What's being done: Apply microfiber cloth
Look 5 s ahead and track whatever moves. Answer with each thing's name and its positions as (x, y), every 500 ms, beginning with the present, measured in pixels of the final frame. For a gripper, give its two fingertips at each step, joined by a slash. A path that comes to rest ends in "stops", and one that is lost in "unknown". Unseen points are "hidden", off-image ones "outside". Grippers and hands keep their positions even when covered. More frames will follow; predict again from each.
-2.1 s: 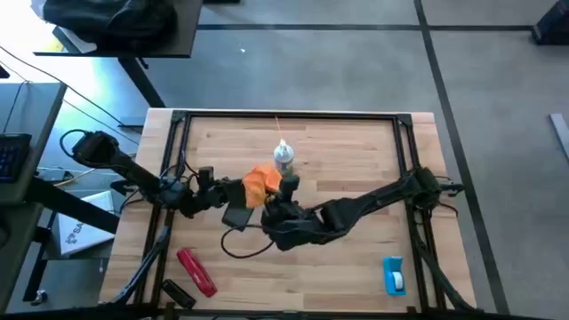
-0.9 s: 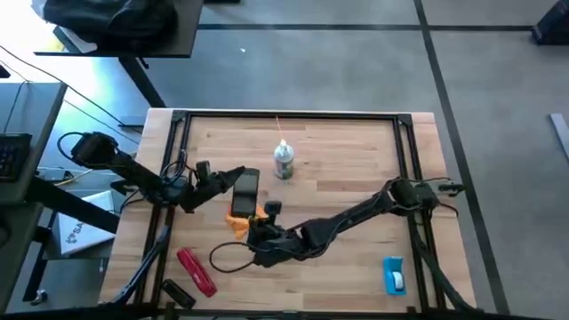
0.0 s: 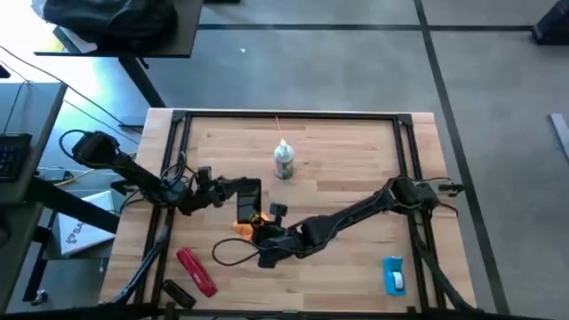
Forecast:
black smartphone: (249, 201) (249, 202) (248, 208) (246, 214) (246, 220) (247, 220) (248, 220) (248, 217) (249, 206) (250, 196) (248, 198)
orange microfiber cloth: (250, 226) (249, 242) (244, 199) (243, 200) (253, 195) (236, 222) (243, 210) (248, 202) (247, 206) (246, 210) (249, 189)
left gripper: (248, 178)/(247, 184) (248, 178)/(247, 185) (247, 186)/(246, 192) (249, 191)/(247, 197) (253, 197)/(251, 202) (253, 196)/(251, 202) (253, 196)/(252, 202) (253, 193)/(251, 199) (251, 182)/(250, 189) (249, 172)/(248, 178) (246, 175)/(245, 181)
right gripper: (250, 223)/(253, 220) (248, 241)/(249, 237) (246, 202)/(249, 198) (242, 198)/(244, 194) (252, 197)/(256, 194) (237, 220)/(240, 215) (243, 209)/(246, 205) (251, 200)/(254, 196) (250, 203)/(253, 199) (249, 205)/(252, 202) (251, 188)/(255, 185)

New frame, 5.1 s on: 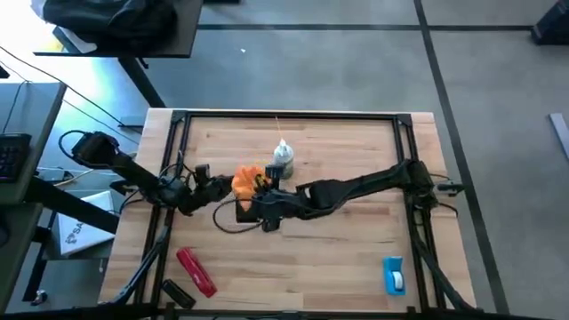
black smartphone: (248, 198) (245, 181) (249, 183) (252, 185) (250, 180) (257, 195) (265, 210) (270, 220) (275, 228) (279, 234) (280, 235)
orange microfiber cloth: (250, 185) (249, 213) (244, 199) (240, 185) (247, 219) (280, 218) (313, 217) (320, 219) (310, 222) (301, 224) (295, 225)
left gripper: (245, 175)/(244, 181) (240, 158)/(241, 164) (243, 160)/(244, 167) (246, 163)/(247, 169) (244, 156)/(244, 162) (257, 181)/(257, 187) (271, 207)/(270, 213) (280, 226)/(279, 231) (287, 239)/(285, 244) (290, 246)/(289, 252) (280, 234)/(279, 244)
right gripper: (252, 185)/(255, 181) (251, 212)/(254, 208) (247, 198)/(250, 195) (243, 185)/(246, 181) (249, 213)/(252, 210) (279, 217)/(282, 213) (309, 221)/(312, 217) (316, 223)/(319, 219) (308, 225)/(310, 220) (300, 226)/(302, 222) (294, 227)/(296, 223)

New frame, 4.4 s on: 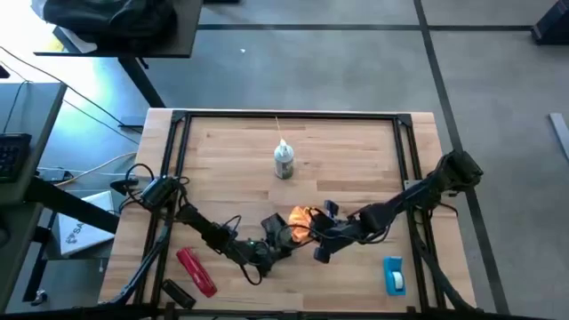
orange microfiber cloth: (302, 224) (296, 225) (290, 226) (286, 226) (283, 226) (278, 230) (275, 233) (273, 234) (274, 254) (270, 229) (271, 226)
left gripper: (293, 249)/(291, 254) (282, 237)/(281, 245) (271, 224)/(271, 236) (267, 222)/(267, 233) (269, 227)/(269, 232) stops
right gripper: (301, 226)/(303, 221) (295, 227)/(297, 222) (290, 228)/(291, 224) (285, 228)/(286, 224) (282, 228)/(283, 223) (275, 230)/(276, 225) (272, 232)/(272, 227) (271, 232)/(271, 228) (273, 248)/(273, 244) (269, 228)/(269, 224) (269, 226)/(269, 222)

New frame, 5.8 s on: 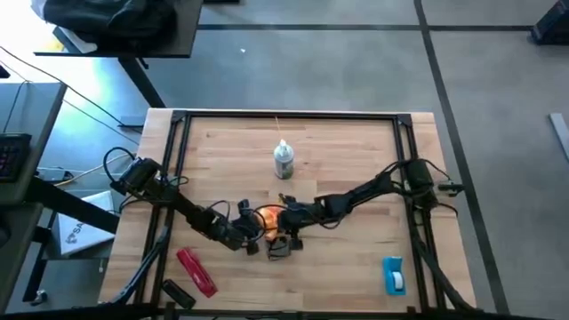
orange microfiber cloth: (271, 221) (273, 220) (274, 225) (274, 229) (275, 222) (276, 214) (277, 213) (278, 216) (277, 233) (269, 251) (270, 242)
right gripper: (269, 222)/(269, 218) (272, 224)/(273, 219) (273, 228)/(275, 224) (273, 231)/(274, 227) (274, 225)/(276, 220) (275, 219)/(277, 214) (277, 218)/(278, 213) (278, 221)/(280, 216) (276, 236)/(278, 231) (267, 251)/(269, 247) (267, 243)/(269, 239)

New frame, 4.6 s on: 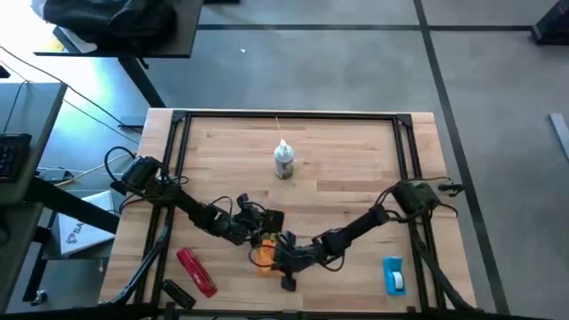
black smartphone: (271, 233) (271, 232) (271, 232) (278, 225) (283, 225) (283, 226) (281, 228) stops
orange microfiber cloth: (268, 254) (271, 240) (274, 225) (276, 201) (283, 196) (279, 213) (277, 228) (274, 242) (272, 244) (271, 231) (271, 233)
right gripper: (265, 254)/(267, 250) (267, 240)/(269, 236) (269, 227)/(272, 222) (274, 205)/(277, 202) (279, 201)/(283, 197) (276, 216)/(279, 212) (274, 228)/(275, 224) (272, 241)/(272, 237) (270, 244)/(270, 240) (269, 231)/(269, 226) (269, 232)/(269, 228)

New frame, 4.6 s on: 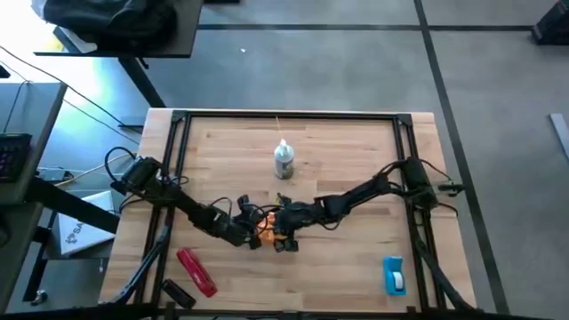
orange microfiber cloth: (271, 228) (271, 234) (270, 240) (278, 219) (275, 236) (295, 218) (315, 201) (331, 188) (342, 180) (353, 174) (359, 175)
left gripper: (269, 221)/(269, 227) (269, 221)/(269, 227) (269, 221)/(269, 227) (269, 222)/(269, 228) (269, 221)/(269, 227) (263, 215)/(263, 219) (258, 209)/(257, 212) (249, 197)/(248, 199) (238, 180)/(237, 183) (228, 170)/(228, 173) (223, 169)/(223, 172)
right gripper: (269, 228)/(269, 223) (269, 233)/(269, 229) (270, 239)/(270, 235) (278, 220)/(277, 216) (275, 235)/(275, 230) (296, 221)/(297, 217) (318, 207)/(318, 203) (334, 196)/(334, 192) (346, 187)/(347, 184) (356, 182)/(357, 178) (362, 183)/(363, 180)

